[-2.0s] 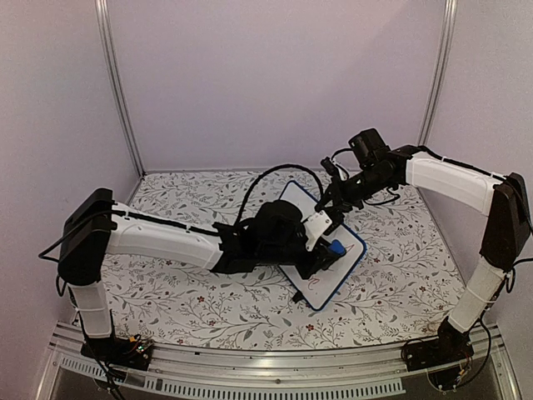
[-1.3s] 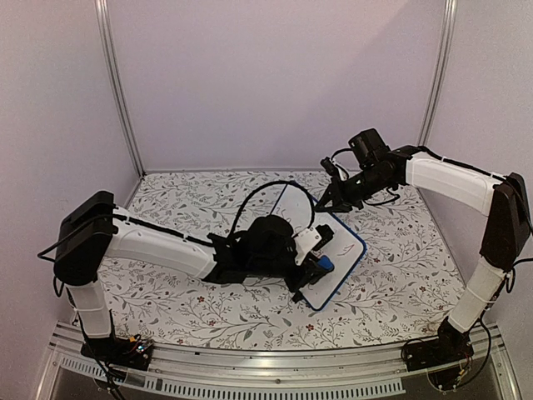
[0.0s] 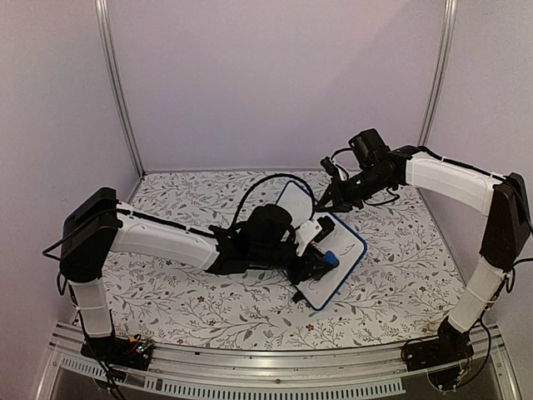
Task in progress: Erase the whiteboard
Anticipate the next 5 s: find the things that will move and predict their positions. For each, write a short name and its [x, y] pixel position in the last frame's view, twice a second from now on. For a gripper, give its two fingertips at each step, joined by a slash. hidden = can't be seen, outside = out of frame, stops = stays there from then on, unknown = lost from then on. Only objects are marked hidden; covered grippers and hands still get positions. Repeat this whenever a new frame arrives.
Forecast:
blue eraser: [326, 264] [340, 251] [330, 257] [331, 256] [334, 255] [327, 263] [340, 255] [337, 261] [346, 255] [347, 247] [333, 244]
robot's left gripper: [325, 259]/[329, 265] [338, 245]/[343, 251] [327, 253]/[332, 259] [331, 251]/[336, 257] [333, 250]/[338, 256] [325, 260]/[330, 266] [341, 250]/[345, 256] [331, 261]/[335, 267] [345, 249]/[349, 256] [350, 243]/[355, 250] [339, 253]/[344, 259]

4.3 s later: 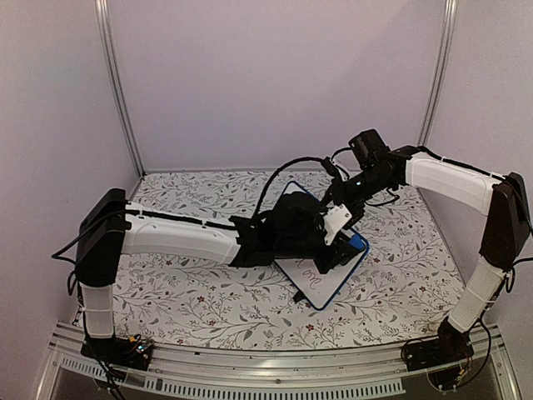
blue eraser: [352, 248] [339, 245] [325, 242] [305, 233] [266, 209] [260, 208] [267, 215] [271, 214] [271, 217] [268, 226] [267, 229]
robot's left gripper: [351, 243]/[355, 249] [339, 253]/[344, 260] [339, 251]/[343, 256] [302, 227]/[307, 232] [252, 192]/[258, 196] [262, 204]/[267, 208] [267, 215]/[271, 219] [272, 211]/[277, 216] [272, 215]/[276, 219] [269, 223]/[273, 227] [267, 227]/[271, 231]

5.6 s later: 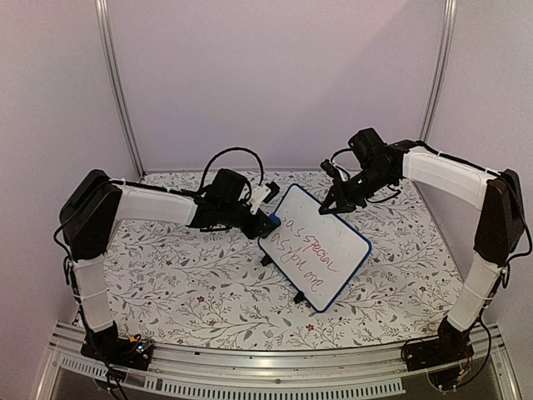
blue eraser: [269, 226] [275, 216] [274, 219] [274, 219] [277, 213] [275, 218] [272, 224] [272, 223] [274, 218] [277, 214] [278, 212]
robot's left gripper: [270, 223]/[274, 227] [277, 212]/[281, 216] [274, 217]/[278, 221] [272, 220]/[277, 224] [280, 207]/[284, 211] [277, 212]/[281, 216] [273, 221]/[277, 225] [270, 229]/[274, 232] [278, 201]/[283, 205] [271, 223]/[275, 226] [273, 219]/[277, 222]

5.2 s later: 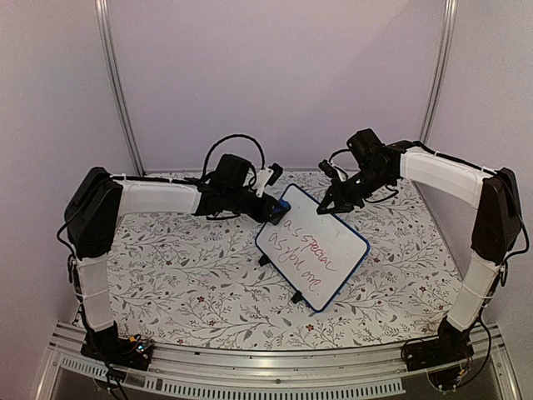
blue eraser: [279, 211] [270, 225] [273, 220] [277, 212] [271, 223] [275, 221] [279, 220] [278, 225] [273, 234] [278, 227] [282, 220]
robot's left gripper: [279, 208]/[284, 211] [273, 223]/[277, 225] [271, 224]/[276, 225] [280, 207]/[284, 209] [269, 224]/[274, 225] [268, 226]/[272, 226] [283, 215]/[287, 217] [277, 225]/[282, 227] [273, 233]/[278, 236] [278, 225]/[282, 227] [283, 218]/[287, 221]

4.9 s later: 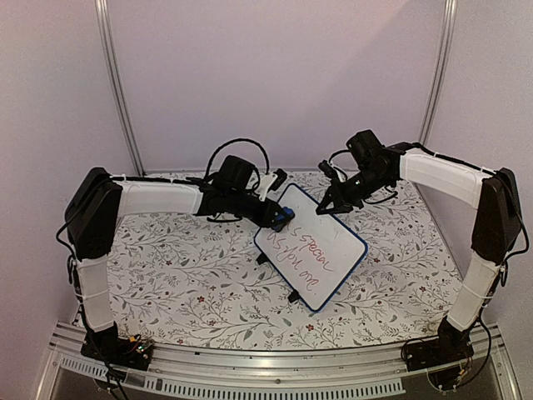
blue eraser: [282, 219] [280, 224] [279, 227] [281, 226] [283, 226] [279, 233] [283, 229] [292, 219] [293, 231] [289, 237] [285, 243]
robot's left gripper: [283, 217]/[288, 220] [278, 229]/[282, 231] [275, 235]/[279, 237] [286, 219]/[290, 221] [284, 224]/[289, 226] [279, 234]/[283, 237] [278, 235]/[283, 237] [295, 216]/[300, 219] [294, 228]/[298, 232] [289, 237]/[293, 240] [286, 241]/[291, 244]

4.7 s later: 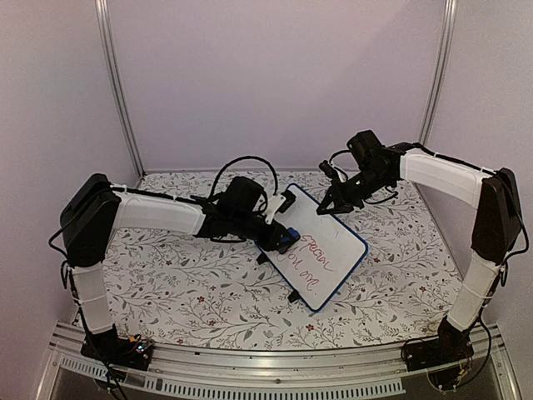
blue eraser: [287, 240] [284, 244] [279, 243] [273, 230] [274, 235] [276, 235] [287, 213] [298, 237] [295, 233] [294, 233] [292, 240]
robot's left gripper: [288, 239]/[292, 242] [285, 241]/[290, 244] [278, 241]/[282, 244] [273, 226]/[278, 229] [275, 236]/[280, 239] [274, 237]/[279, 240] [286, 210]/[291, 214] [299, 235]/[304, 239] [295, 230]/[300, 235] [295, 231]/[300, 235] [291, 241]/[296, 245]

